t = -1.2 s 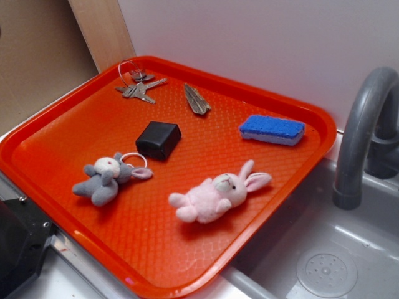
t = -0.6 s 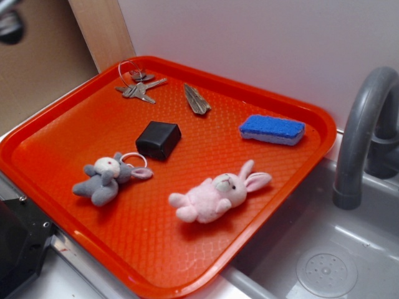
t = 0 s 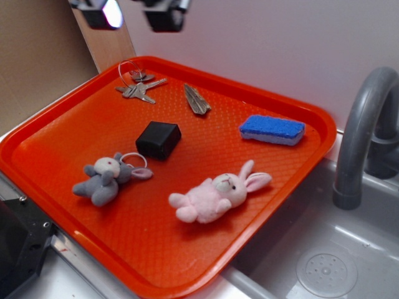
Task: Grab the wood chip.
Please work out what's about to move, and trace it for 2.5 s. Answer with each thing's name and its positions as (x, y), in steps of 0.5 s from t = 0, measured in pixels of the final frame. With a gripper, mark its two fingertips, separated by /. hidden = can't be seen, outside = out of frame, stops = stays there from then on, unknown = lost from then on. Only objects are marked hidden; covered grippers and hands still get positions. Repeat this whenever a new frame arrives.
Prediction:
brown wood chip: (197, 100) (197, 100) (197, 100) (185, 99) (173, 99) (135, 72)
robot's right gripper: (121, 26)/(167, 26) (145, 65)/(190, 63) (165, 85)/(206, 84) (188, 92)/(221, 93) (183, 91)/(201, 96) (144, 58)/(160, 68)

